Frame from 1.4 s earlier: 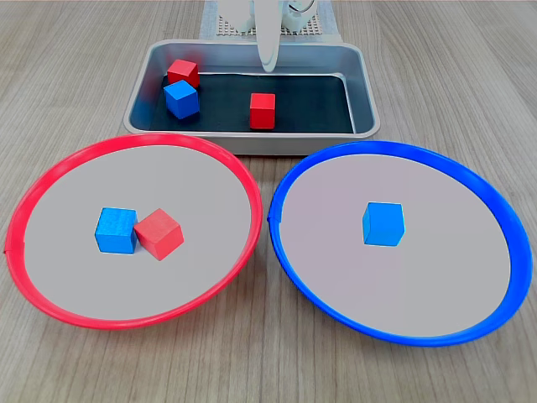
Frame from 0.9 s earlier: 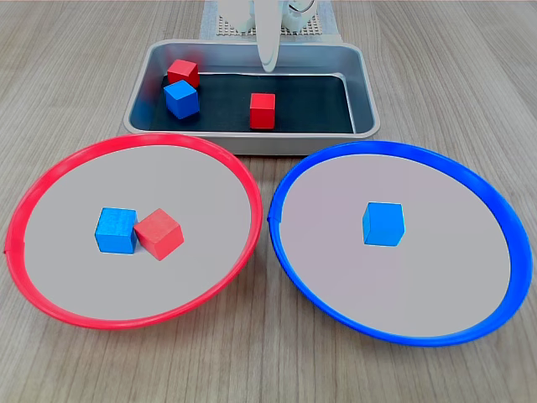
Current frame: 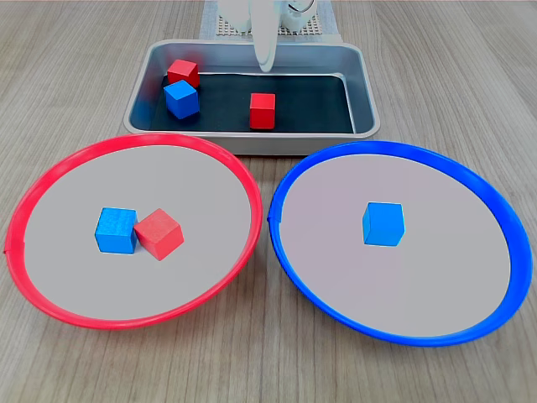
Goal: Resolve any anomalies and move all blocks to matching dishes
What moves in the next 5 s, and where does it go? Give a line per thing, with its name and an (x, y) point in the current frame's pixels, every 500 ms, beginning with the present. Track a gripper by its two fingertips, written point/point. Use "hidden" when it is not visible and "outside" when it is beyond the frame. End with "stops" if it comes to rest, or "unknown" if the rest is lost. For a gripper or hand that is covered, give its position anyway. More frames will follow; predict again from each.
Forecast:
red cube: (262, 111) (260, 106) (258, 101) (236, 105) (198, 186) (198, 232) stops
blue cube: (117, 231) (117, 231) (117, 231) (117, 231) (115, 231) (114, 231) (113, 232) (111, 227) (253, 185) (363, 246) (407, 271)
white gripper: (266, 71)/(263, 64) (261, 77)/(262, 81) (256, 83)/(261, 99) (235, 97)/(239, 122) (197, 169)/(194, 191) (142, 197)/(130, 229) (111, 210)/(86, 254) (115, 217)/(100, 251) (251, 179)/(247, 210) (317, 187)/(356, 234) (235, 81)/(277, 118)

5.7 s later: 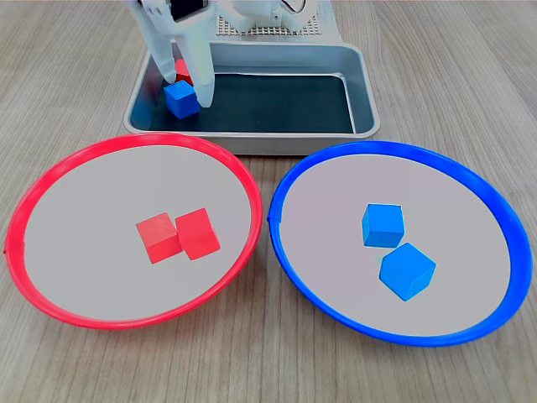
red cube: (183, 77) (183, 77) (183, 77) (183, 77) (183, 77) (184, 78) (186, 78) (182, 88) (174, 104) (166, 121) (154, 182)
blue cube: (407, 271) (407, 271) (407, 271) (412, 267) (416, 264) stops
blue cube: (181, 99) (263, 134) (345, 168) (371, 227) (368, 257) stops
white gripper: (171, 81)/(206, 106) (247, 124)/(281, 147) (324, 167)/(356, 188) (340, 191)/(396, 229) (240, 113)/(278, 143) (181, 64)/(193, 83) (184, 75)/(189, 97) (183, 88)/(180, 111) (178, 104)/(166, 124) (173, 120)/(152, 138) (186, 112)/(174, 125)

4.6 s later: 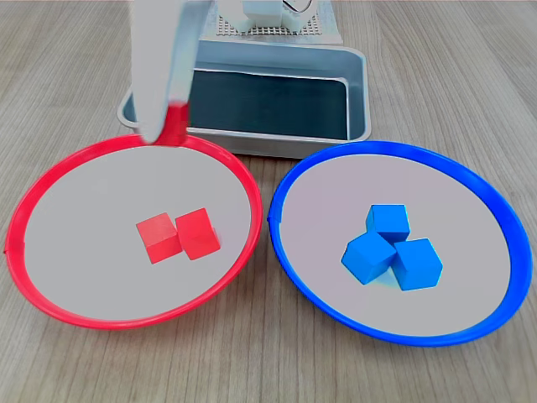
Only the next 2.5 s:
red cube: (164, 124) (151, 197) (138, 269) stops
white gripper: (172, 123)/(149, 140) (190, 109)/(180, 121) (207, 94)/(211, 102) (259, 65)/(257, 56) (263, 71)/(261, 64) (266, 71)/(263, 64)

